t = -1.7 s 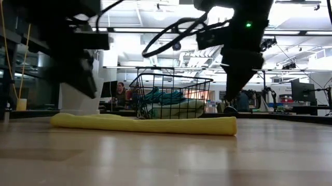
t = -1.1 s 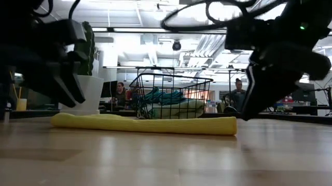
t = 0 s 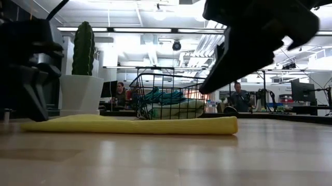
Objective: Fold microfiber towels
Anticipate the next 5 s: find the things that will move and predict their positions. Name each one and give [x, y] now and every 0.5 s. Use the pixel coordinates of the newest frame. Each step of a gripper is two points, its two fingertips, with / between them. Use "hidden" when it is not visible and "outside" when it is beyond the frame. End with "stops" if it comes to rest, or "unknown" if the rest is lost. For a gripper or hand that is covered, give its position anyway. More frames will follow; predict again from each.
yellow microfiber towel: [134, 125] [136, 126] [139, 126] [141, 127] [143, 127] [145, 127] [145, 127] [143, 127] [140, 127] stops
robot's left gripper: [44, 108]/[44, 108] [48, 105]/[48, 105] [50, 105]/[50, 105] [49, 105]/[49, 105] [55, 99]/[55, 99] [47, 120]/[47, 120] [37, 117]/[37, 117] [36, 116]/[36, 116] [37, 116]/[37, 116] [37, 115]/[37, 115] [38, 113]/[38, 113]
robot's right gripper: [203, 89]/[201, 90] [196, 113]/[196, 112] [224, 126]/[224, 125] [236, 129]/[235, 129] [236, 129]/[235, 129] [239, 132]/[238, 131] [247, 134]/[246, 133] [247, 135]/[246, 134] [247, 134]/[246, 133] [255, 132]/[253, 131] [262, 129]/[260, 127]

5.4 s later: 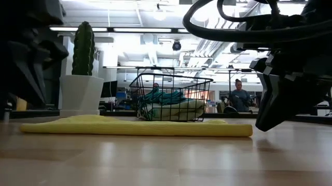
yellow microfiber towel: [137, 127] [137, 127] [137, 127] [136, 127] [136, 127] [136, 127] [137, 127] [134, 119] [130, 110] [130, 106] [130, 104]
robot's left gripper: [40, 90]/[40, 90] [22, 87]/[13, 86] [34, 114]/[14, 119] [24, 116]/[19, 118] [23, 117]/[23, 117] [23, 117]/[22, 117] [20, 118]/[20, 118] outside outside [36, 77]/[36, 77] outside
robot's right gripper: [262, 128]/[260, 127] [257, 126]/[256, 125] [257, 126]/[256, 125] [265, 121]/[264, 120] [242, 114]/[240, 114] [250, 128]/[237, 123] [247, 141]/[240, 137] [265, 141]/[264, 141] [247, 90]/[247, 90] [242, 100]/[242, 100] [321, 85]/[321, 85]

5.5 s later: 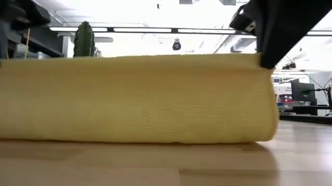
yellow microfiber towel: [130, 101] [131, 109] [132, 117] [130, 122] [125, 124] [120, 126] [120, 126] [120, 126] [126, 126] [174, 124] [215, 120]
robot's left gripper: outside [29, 79]/[29, 79] [38, 85]/[38, 85] [41, 85]/[38, 86] [44, 78]/[32, 83] [6, 39]/outside outside outside outside outside [59, 62]/[58, 62]
robot's right gripper: [274, 65]/[274, 65] [247, 103]/[247, 103] [248, 105]/[248, 105] [234, 102]/[230, 100] [252, 102]/[244, 92] [286, 96]/[285, 105] [230, 99]/[245, 119] [213, 120]/[232, 139] [220, 129]/[229, 136] [258, 132]/[259, 132] [280, 108]/[280, 108]

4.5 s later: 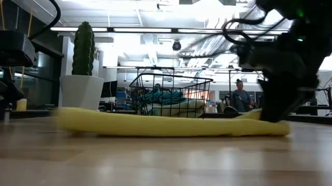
yellow microfiber towel: [174, 124] [215, 120] [212, 116] [208, 107] [194, 105] [184, 108] [176, 112] [170, 113] [161, 113] [158, 115] [156, 117]
robot's left gripper: outside [59, 62]/[58, 62] [125, 83]/[125, 83] [131, 121]/[131, 121] [130, 122]/[130, 122] [130, 122]/[130, 122] [130, 122]/[130, 122] [130, 122]/[130, 122] [124, 111]/[124, 111] [119, 70]/[119, 70] [133, 50]/[133, 50]
robot's right gripper: [258, 132]/[259, 132] [280, 108]/[280, 108] [283, 109]/[283, 109] [258, 67]/[258, 67] [210, 48]/[210, 48] [192, 67]/[192, 67] [165, 78]/[165, 78] [152, 68]/[156, 76] [145, 42]/[153, 61] [155, 68]/[162, 77] [161, 79]/[167, 86]

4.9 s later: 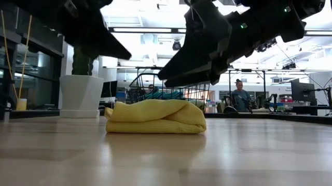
robot's left gripper: [129, 45]/[129, 45] [145, 92]/[145, 92] [134, 116]/[134, 116] stops
robot's right gripper: [159, 76]/[165, 84] [168, 107]/[174, 109] [176, 126]/[181, 125] [173, 124]/[178, 124] [173, 123]/[178, 123] [172, 123]/[178, 123] [172, 122]/[177, 123] [161, 85]/[168, 92] [198, 78]/[209, 90] [202, 88]/[216, 101] [188, 100]/[204, 114]

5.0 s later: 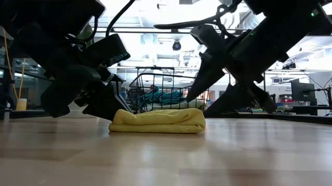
yellow microfiber towel: [158, 121] [158, 122] [157, 122] [158, 122] [161, 113] [165, 97] [168, 82] [167, 74] [164, 72] [162, 79] [159, 85]
black wire basket: [171, 97] [171, 97] [171, 97] [171, 97] [171, 97] [171, 97] [171, 97] [171, 97] [171, 97] [167, 97] [163, 97]
teal towel: [162, 97] [162, 97] [162, 97] [162, 97] [162, 97] [162, 97] [162, 97] [162, 97] [162, 97] [158, 98] [154, 100]
robot's left gripper: [135, 115]/[135, 115] [135, 115]/[135, 115] [135, 115]/[135, 115] [135, 115]/[135, 115] [113, 23]/[113, 23] outside outside outside stops
robot's right gripper: [188, 100]/[204, 114] [186, 110]/[203, 125] [181, 112]/[198, 127] [193, 124]/[195, 125] [210, 123]/[210, 123] [185, 72]/[185, 72] [177, 51]/[177, 51] [165, 51]/[165, 51] [166, 64]/[166, 64] [161, 84]/[161, 84] [157, 77]/[157, 77]

